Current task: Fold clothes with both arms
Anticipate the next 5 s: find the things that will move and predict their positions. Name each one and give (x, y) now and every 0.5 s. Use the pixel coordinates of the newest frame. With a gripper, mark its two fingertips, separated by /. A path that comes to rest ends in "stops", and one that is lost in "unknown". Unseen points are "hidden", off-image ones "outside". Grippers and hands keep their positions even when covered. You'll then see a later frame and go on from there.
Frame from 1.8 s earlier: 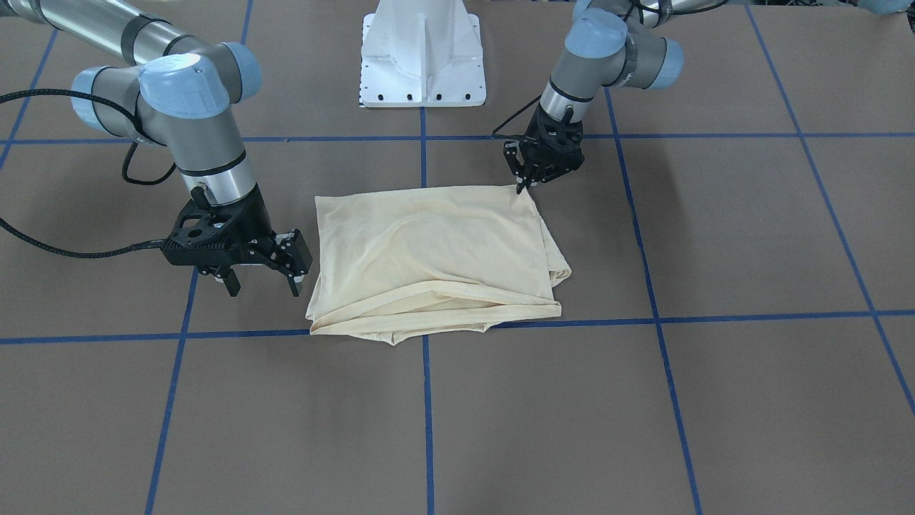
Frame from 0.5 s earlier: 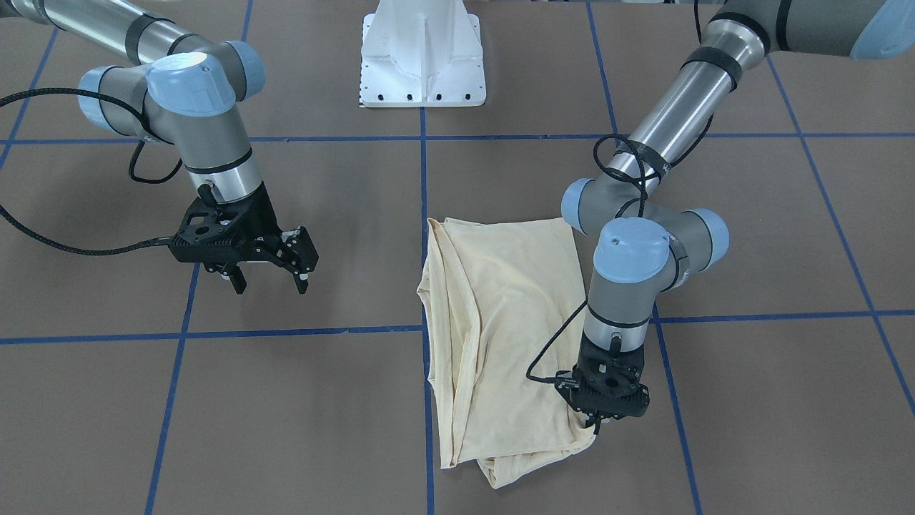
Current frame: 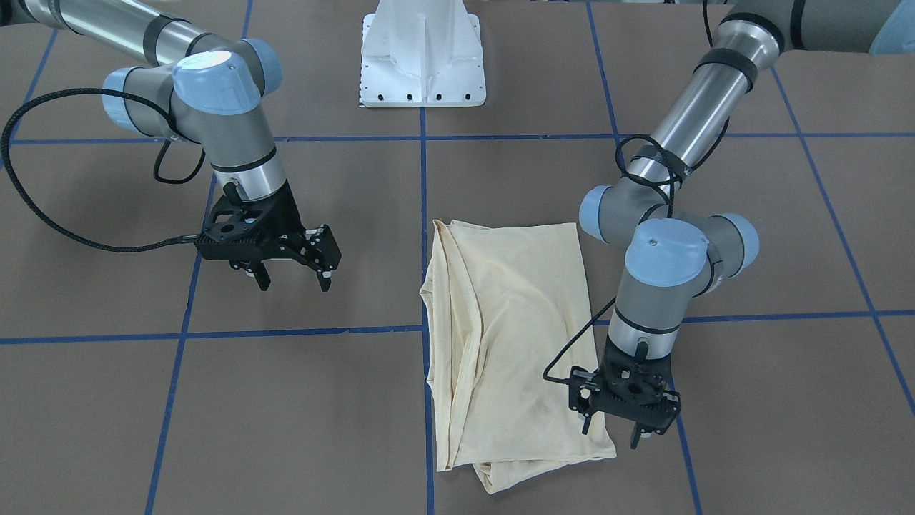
cream shirt: (512, 349) (512, 349) (513, 349) (513, 349) (513, 349) (513, 349) (513, 349) (512, 348) (496, 337) (470, 320) (444, 303)
robot's left gripper: (628, 444)/(587, 431) (654, 400)/(594, 378) (650, 394)/(591, 372) (646, 392)/(588, 371) (647, 392)/(588, 370) (647, 392)/(588, 370) (647, 392)/(588, 370) (646, 392)/(588, 370) (647, 387)/(588, 366) stops
robot's right gripper: (326, 288)/(271, 287) (413, 304)/(364, 295) (438, 295)/(406, 287) (435, 290)/(414, 285) (431, 290)/(416, 287) (429, 291)/(414, 288) (426, 290)/(419, 288) (427, 286)/(427, 286) (379, 255)/(378, 255) (356, 232)/(352, 232) (391, 237)/(353, 234)

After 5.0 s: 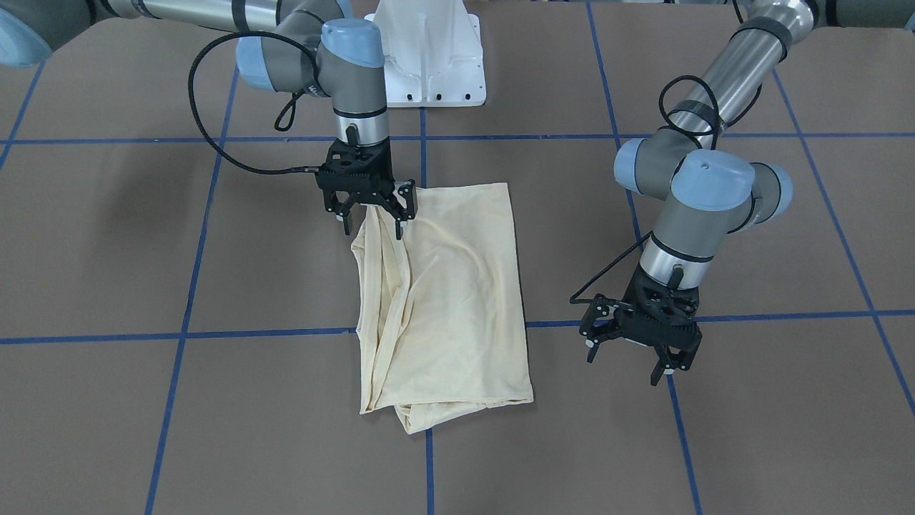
robot's left gripper: (650, 382)/(592, 360) (649, 381)/(591, 359) (649, 381)/(591, 359) (649, 381)/(591, 359) (649, 381)/(591, 359) (646, 380)/(589, 358) (646, 379)/(588, 358) (643, 378)/(586, 356) (603, 297)/(553, 275) (556, 217)/(512, 203) (521, 201)/(481, 192)
robot's right gripper: (395, 238)/(354, 235) (398, 252)/(365, 250) (410, 262)/(387, 261) (408, 265)/(390, 264) (391, 271)/(390, 271) (343, 267)/(343, 267) (351, 263)/(329, 262) (380, 286)/(326, 282) (381, 246)/(328, 245) (370, 221)/(317, 222) (370, 219)/(317, 221)

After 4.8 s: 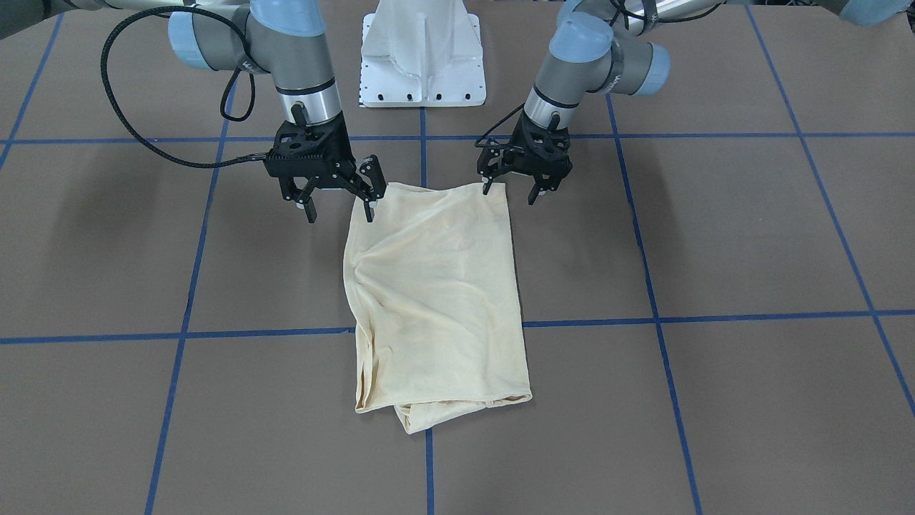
robot's left gripper: (529, 204)/(488, 194) (511, 203)/(484, 197) (512, 202)/(482, 196) (511, 202)/(482, 196) (510, 202)/(482, 196) (506, 200)/(484, 196) (496, 196)/(490, 195) stops
robot's right gripper: (370, 220)/(317, 221) (371, 218)/(318, 220) (372, 217)/(320, 219) (372, 217)/(320, 218) (373, 217)/(320, 218) (373, 217)/(320, 218) (373, 217)/(321, 218) (375, 215)/(323, 217) (390, 205)/(347, 199) (400, 211)/(365, 200) (401, 213)/(373, 203)

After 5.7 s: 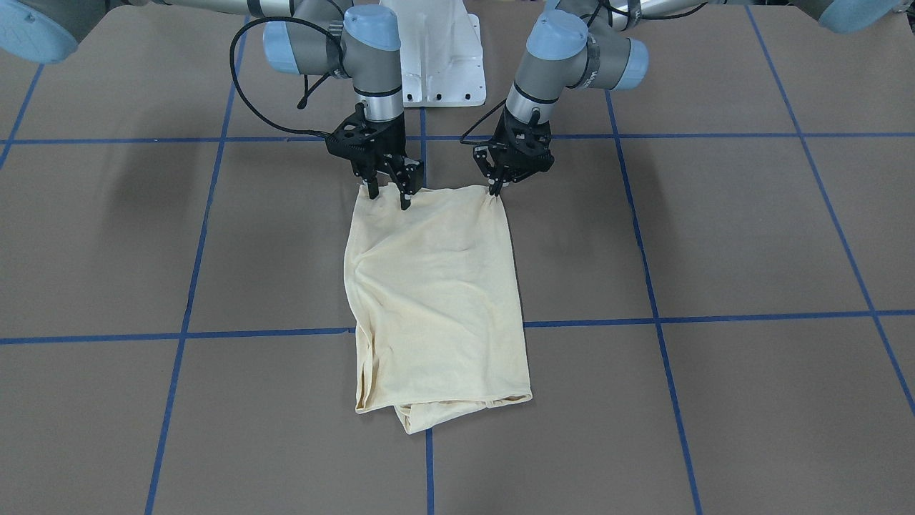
cream shirt: (435, 299) (436, 300) (437, 300) (432, 280) (425, 254) (423, 243) (421, 232) (420, 235) (419, 242) stops
robot's left gripper: (493, 194)/(492, 194) (494, 194)/(493, 194) (493, 193)/(492, 193) (487, 181)/(486, 181) (482, 107)/(481, 107) (483, 96)/(482, 96) (484, 161)/(483, 161) (494, 217)/(493, 217) (498, 263)/(497, 263) (500, 271)/(499, 271) (506, 274)/(491, 271)
robot's right gripper: (406, 208)/(377, 198) (413, 211)/(391, 202) (408, 207)/(405, 206) (400, 194)/(397, 193) (389, 114)/(386, 113) (385, 105)/(381, 105) (392, 182)/(389, 182) (391, 214)/(388, 213) (397, 230)/(393, 229) (402, 260)/(397, 259) (407, 280)/(373, 274)

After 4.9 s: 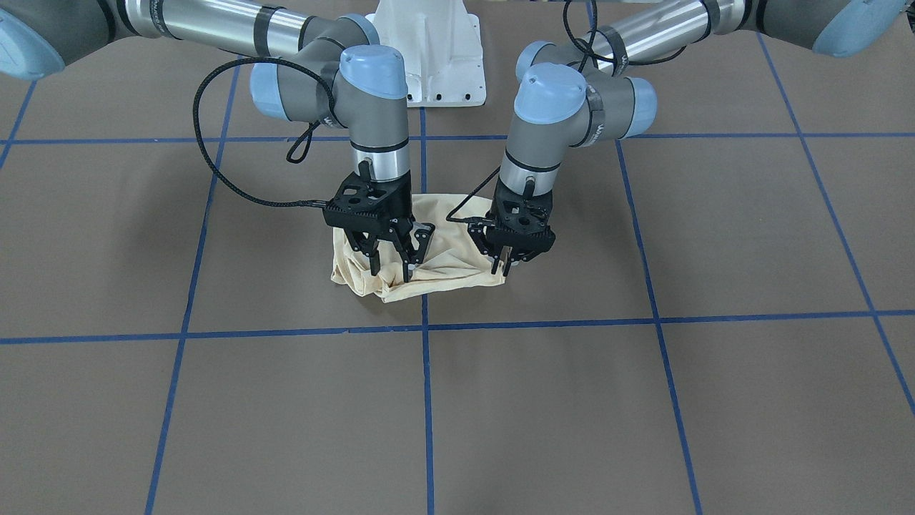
robot's left gripper: (501, 272)/(496, 271) (537, 279)/(491, 265) (563, 277)/(512, 259) (564, 277)/(512, 258) (566, 275)/(514, 256) (625, 241)/(571, 222) (795, 205)/(731, 185) outside/(892, 171) outside outside outside
robot's right gripper: (407, 279)/(378, 273) (417, 273)/(366, 264) (428, 275)/(379, 266) (394, 308)/(342, 300) (348, 329)/(290, 324) (241, 278)/(175, 281) (20, 249)/outside outside outside outside outside

